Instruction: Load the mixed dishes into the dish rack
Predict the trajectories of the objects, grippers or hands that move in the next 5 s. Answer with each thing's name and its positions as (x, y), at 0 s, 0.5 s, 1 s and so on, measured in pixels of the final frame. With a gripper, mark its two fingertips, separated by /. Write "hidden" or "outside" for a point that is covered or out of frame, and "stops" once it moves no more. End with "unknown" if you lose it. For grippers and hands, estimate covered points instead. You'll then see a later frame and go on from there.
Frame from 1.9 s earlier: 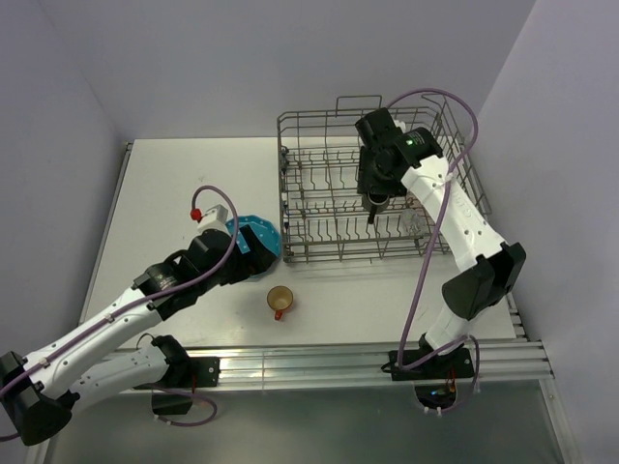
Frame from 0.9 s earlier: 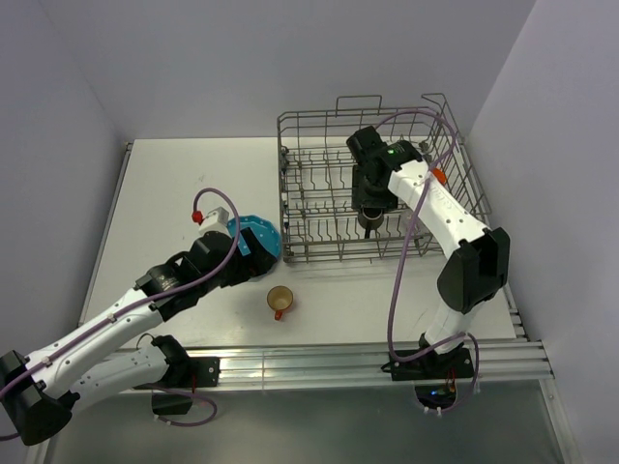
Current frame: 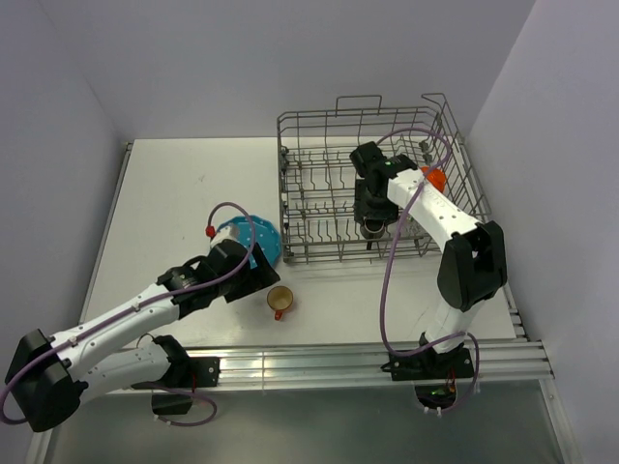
orange mug: (280, 301) (280, 301) (280, 301) (281, 297) (287, 293) (307, 267) stops
robot's left gripper: (251, 288)/(278, 277) (254, 291)/(279, 279) (256, 301)/(279, 290) (270, 299)/(272, 297) (277, 293)/(277, 293) (299, 263)/(299, 263) (301, 260)/(301, 260) (304, 259)/(304, 259) (304, 258)/(304, 258) (311, 270)/(306, 268) (293, 271)/(294, 270)
robot's right gripper: (365, 224)/(385, 224) (364, 223)/(385, 224) (361, 218)/(391, 219) (356, 212)/(388, 213) (342, 248)/(372, 246) (314, 269)/(325, 267) (314, 267)/(312, 264) (310, 263)/(308, 262) (308, 261)/(307, 260) (306, 262)/(306, 261) (309, 261)/(310, 260)

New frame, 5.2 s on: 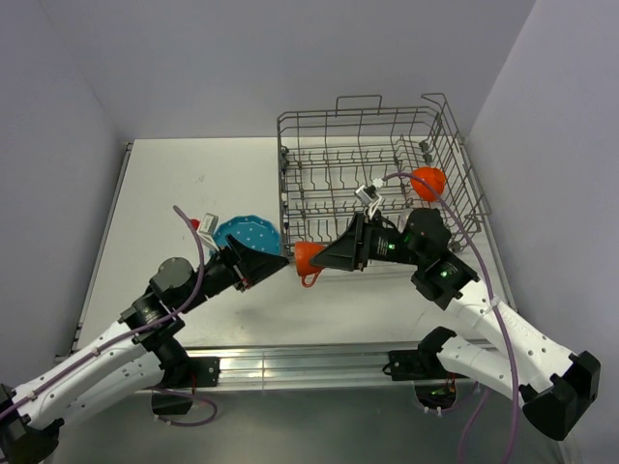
orange mug: (309, 261) (313, 243) (326, 201) (330, 208) (333, 215) (331, 221) stops
robot's left gripper: (278, 265)/(287, 259) (238, 267)/(256, 251) (232, 268)/(251, 251) (229, 269)/(249, 252) (230, 270)/(251, 254) (230, 272)/(251, 256) (230, 272)/(251, 256) (230, 272)/(252, 256) (231, 273)/(253, 257) (231, 275)/(253, 258) (231, 285)/(256, 267)
robot's right gripper: (310, 259)/(313, 259) (313, 240)/(321, 242) (320, 198)/(340, 201) (326, 208)/(347, 209) (324, 213)/(345, 213) (322, 217)/(344, 216) (320, 224)/(341, 223) stops

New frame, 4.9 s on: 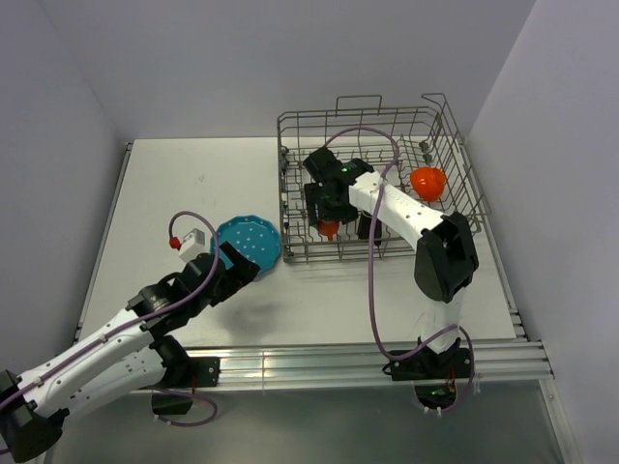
blue polka-dot plate: (246, 247) (246, 247) (246, 247) (245, 248) (245, 248) (239, 254) (237, 265) (240, 275) (243, 278) stops
robot's left gripper: (232, 284)/(257, 266) (220, 286)/(245, 264) (208, 289)/(226, 267) (218, 271)/(221, 267) (215, 268)/(215, 268) (206, 260)/(206, 260) (206, 272)/(206, 272) (209, 281)/(209, 281) (212, 286)/(212, 286) (215, 287)/(215, 287) (216, 293)/(216, 293)
robot's right gripper: (317, 226)/(343, 222) (318, 220)/(344, 217) (324, 217)/(352, 214) (347, 226)/(376, 222) (351, 232)/(379, 228) (308, 243)/(329, 242) (271, 284)/(286, 291) (255, 301)/(261, 315) (255, 303)/(259, 320) (248, 298)/(251, 312) (253, 298)/(255, 306)

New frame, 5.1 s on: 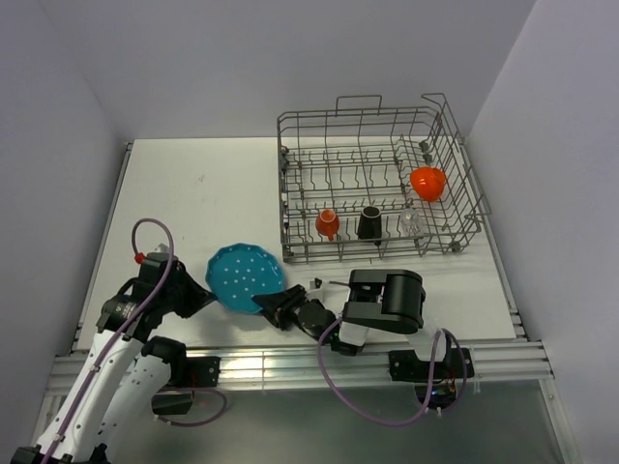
blue polka-dot plate: (245, 278) (242, 285) (224, 292) (189, 278) (183, 243) (229, 178) (305, 123) hidden hidden hidden hidden
robot's left gripper: (214, 297)/(214, 296) (208, 307)/(219, 296) (185, 292)/(200, 276) (173, 291)/(189, 275) (174, 268)/(186, 259) (195, 273)/(206, 266) (209, 265)/(221, 258) (224, 260)/(235, 253) (228, 263)/(240, 256) (231, 264)/(242, 258) (232, 266)/(244, 260)
robot's right gripper: (254, 297)/(255, 302) (252, 301)/(254, 306) (239, 308)/(241, 312) (194, 289)/(198, 291) (209, 254)/(216, 253) (237, 188)/(245, 187) (316, 127)/(325, 127) (382, 96)/(391, 98) (380, 103)/(388, 104) (388, 107)/(396, 107) (388, 117)/(395, 117)

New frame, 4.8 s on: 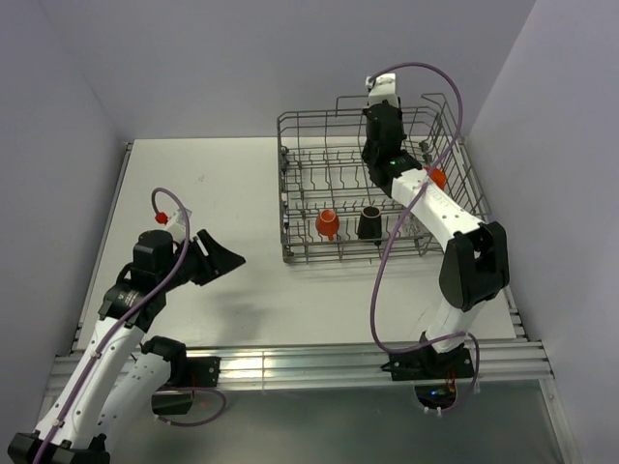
robot's right gripper: (391, 115)/(398, 114) (385, 121)/(392, 120) (381, 122)/(388, 121) (372, 141)/(379, 140) (366, 142)/(372, 140) (362, 139)/(369, 137) (350, 141)/(365, 137) (341, 144)/(358, 139) (331, 146)/(349, 141) (329, 134)/(350, 129) (347, 168)/(382, 166)

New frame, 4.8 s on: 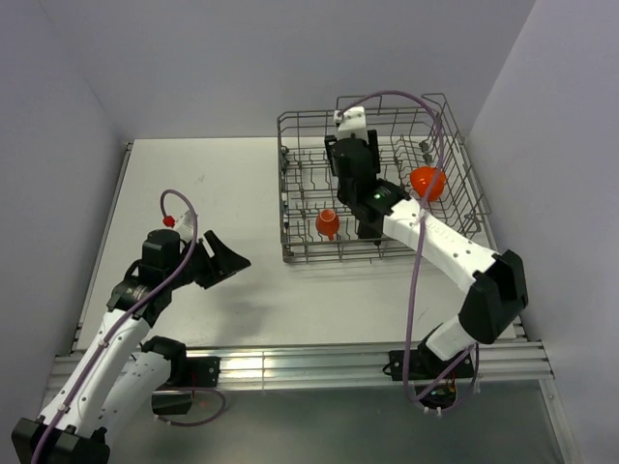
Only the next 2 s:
robot's left gripper: (234, 271)/(248, 262) (259, 278)/(279, 270) (277, 281)/(299, 274) (276, 277)/(297, 270) (274, 273)/(294, 267)
robot's right gripper: (345, 152)/(369, 149) (354, 203)/(390, 203) (359, 234)/(391, 238) (364, 246)/(395, 250) (376, 250)/(402, 256)

